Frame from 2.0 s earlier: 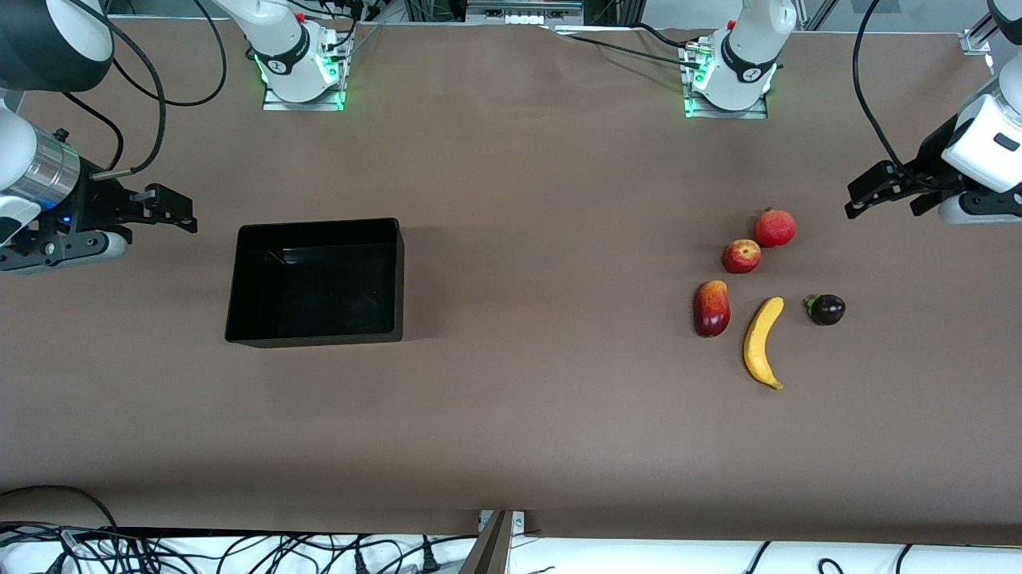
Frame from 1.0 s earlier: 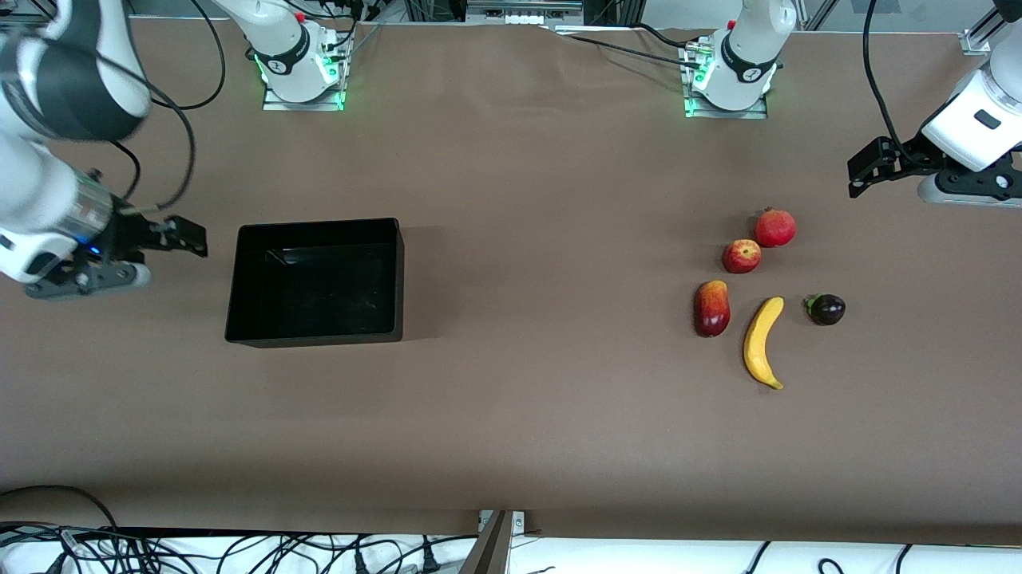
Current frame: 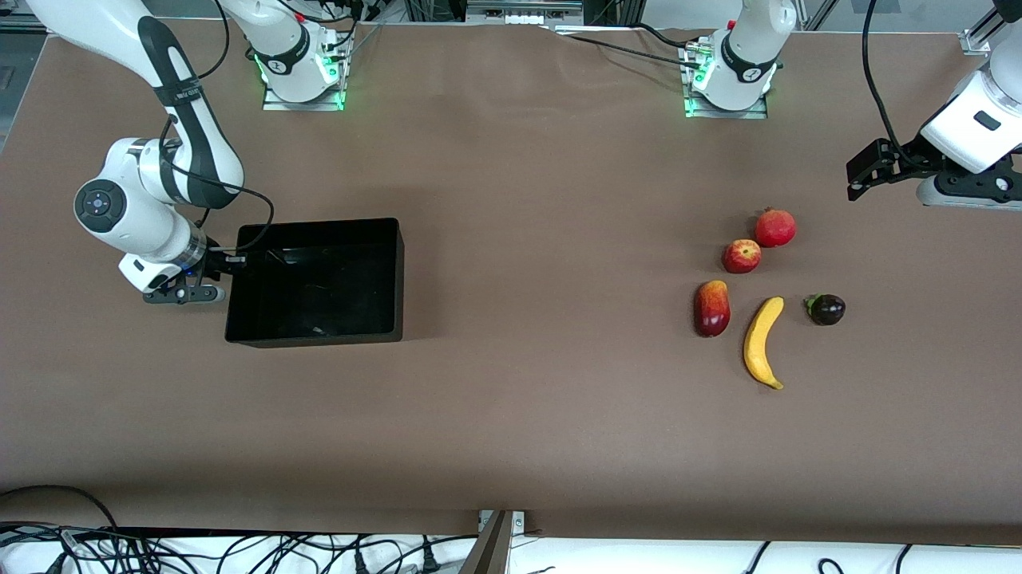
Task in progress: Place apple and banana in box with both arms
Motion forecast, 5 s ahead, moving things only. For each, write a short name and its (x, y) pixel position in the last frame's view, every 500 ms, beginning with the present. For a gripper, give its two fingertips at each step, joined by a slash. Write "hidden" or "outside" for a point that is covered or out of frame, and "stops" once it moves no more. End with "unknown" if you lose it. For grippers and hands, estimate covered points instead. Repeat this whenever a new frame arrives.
black box: (316, 282) (314, 283) (382, 293) (511, 288) (582, 295) (616, 293) stops
robot's left gripper: (853, 193)/(921, 197) (850, 188)/(918, 193) (851, 187)/(918, 191) (849, 186)/(916, 191) (849, 186)/(916, 191) (849, 186)/(916, 191) (848, 186)/(915, 191) (848, 186)/(915, 191) (817, 184)/(879, 191) (754, 252)/(802, 260) (729, 253)/(771, 262)
robot's right gripper: (216, 277)/(251, 275) (234, 274)/(237, 274) (290, 286)/(293, 286) (425, 270)/(428, 270) (511, 276)/(513, 276) (538, 272)/(541, 272) (542, 268)/(544, 268) (536, 268)/(563, 268) (454, 287)/(505, 289) (294, 246)/(353, 246) (212, 197)/(270, 199)

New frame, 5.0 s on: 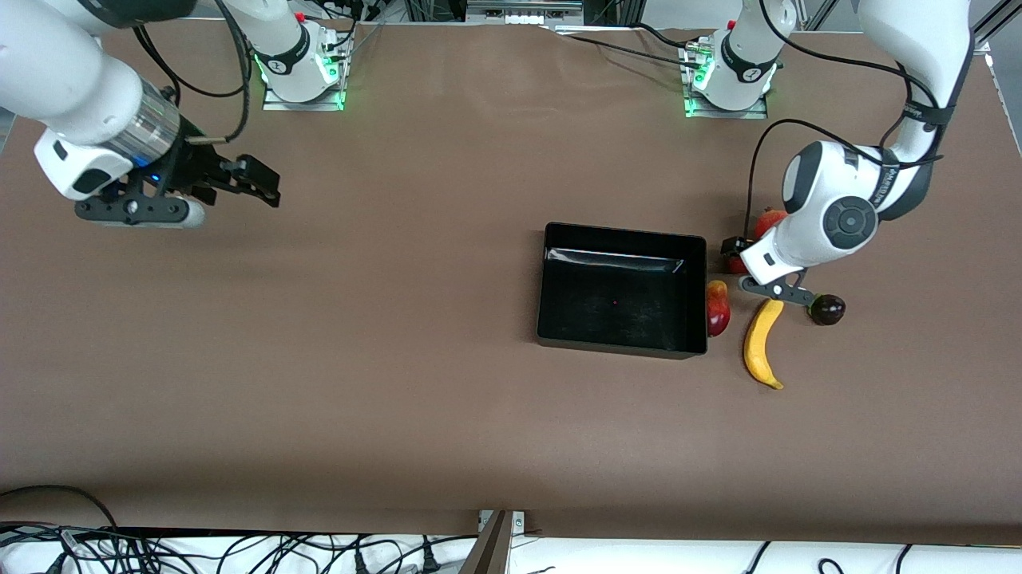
small red-yellow apple: (741, 255) (742, 256) (757, 266) hidden hidden hidden (655, 268) stops
robot's left gripper: (730, 254)/(772, 263) (721, 248)/(758, 257) (744, 260)/(774, 267) (685, 261)/(719, 264) (640, 265)/(669, 265) (644, 268)/(688, 268) (709, 291)/(762, 293) (767, 302)/(816, 317) (760, 320)/(802, 337) (744, 319)/(769, 331) (759, 325)/(774, 332)
robot's right gripper: (215, 199)/(273, 201) (160, 194)/(220, 193) (148, 195)/(210, 194) stops

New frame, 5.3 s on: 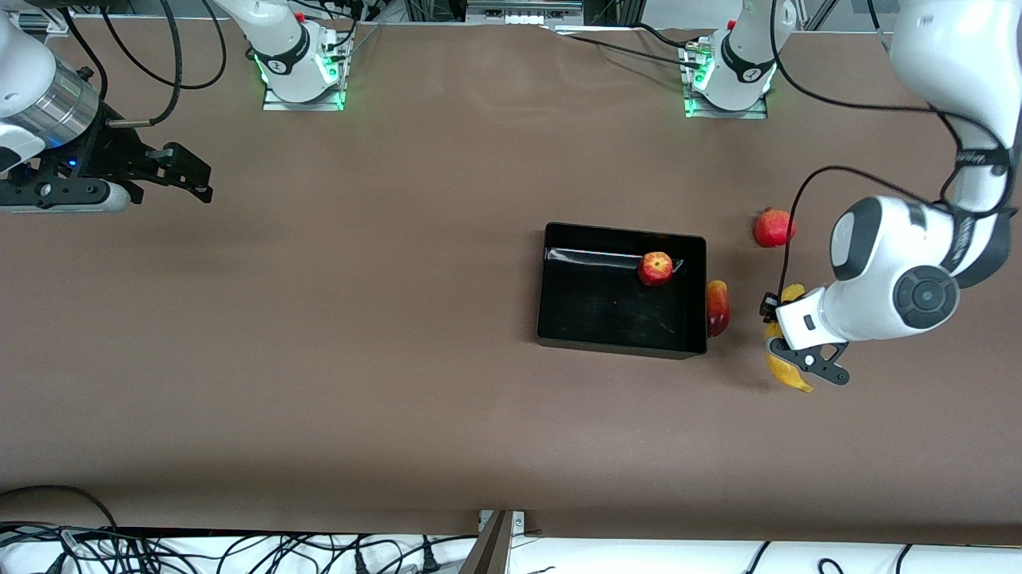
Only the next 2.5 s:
yellow banana: (782, 340) (708, 323) (634, 307) (591, 298) (586, 299) (582, 300)
robot's left gripper: (767, 316)/(784, 324) (650, 277)/(666, 283) (586, 269)/(601, 273) (580, 278)/(612, 285) (690, 271)/(746, 273) (794, 233)/(860, 237)

